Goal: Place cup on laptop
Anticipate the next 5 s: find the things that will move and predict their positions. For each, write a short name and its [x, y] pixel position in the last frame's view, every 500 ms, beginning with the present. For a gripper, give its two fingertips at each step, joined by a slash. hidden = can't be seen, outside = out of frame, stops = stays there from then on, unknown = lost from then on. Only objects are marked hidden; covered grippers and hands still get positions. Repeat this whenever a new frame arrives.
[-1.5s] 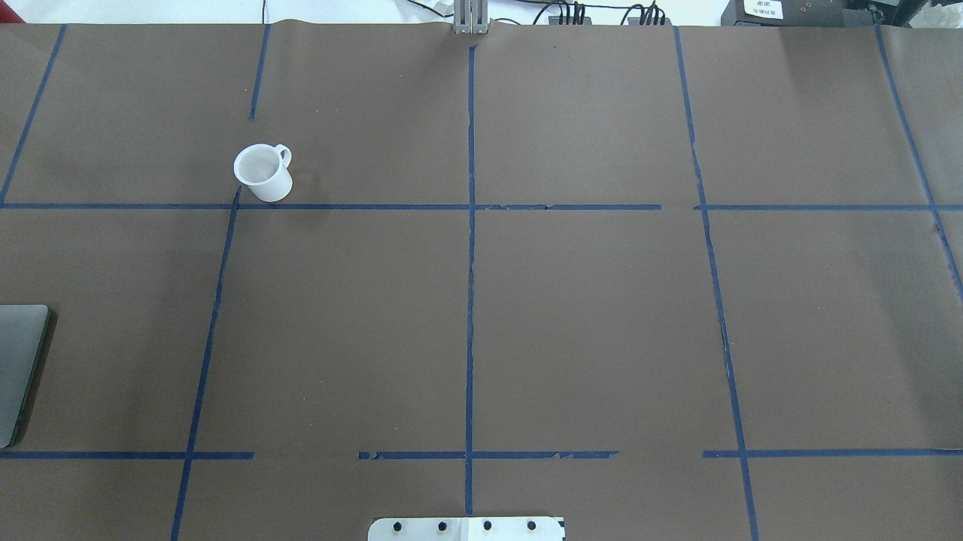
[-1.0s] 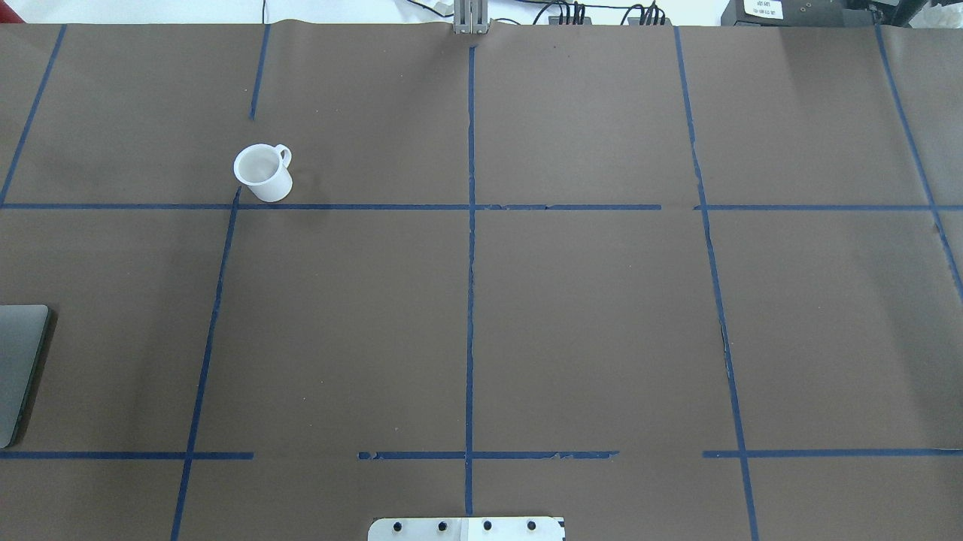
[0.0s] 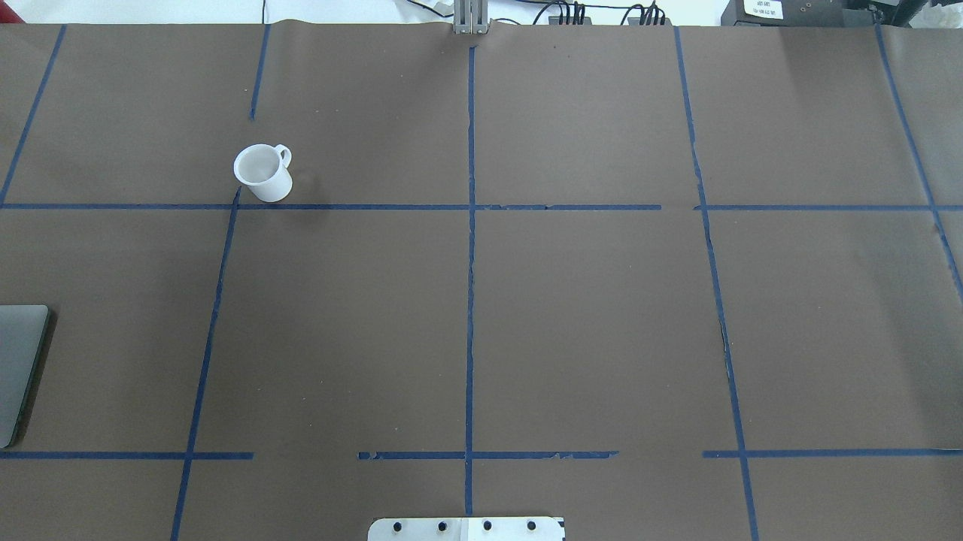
white cup: [263, 173] [263, 173] [263, 173] [263, 173] [263, 173] [263, 173] [264, 173] [266, 175] [268, 177] [211, 161] [109, 161]
robot's left gripper: outside [2, 91]/[58, 101] [116, 117]/[170, 121] [193, 115]/[244, 121] [231, 127]/[279, 134] [254, 137]/[301, 145] [267, 152]/[308, 160] [272, 158]/[303, 164] [287, 160]/[295, 162] [249, 125]/[257, 125] [125, 130]/[135, 131]

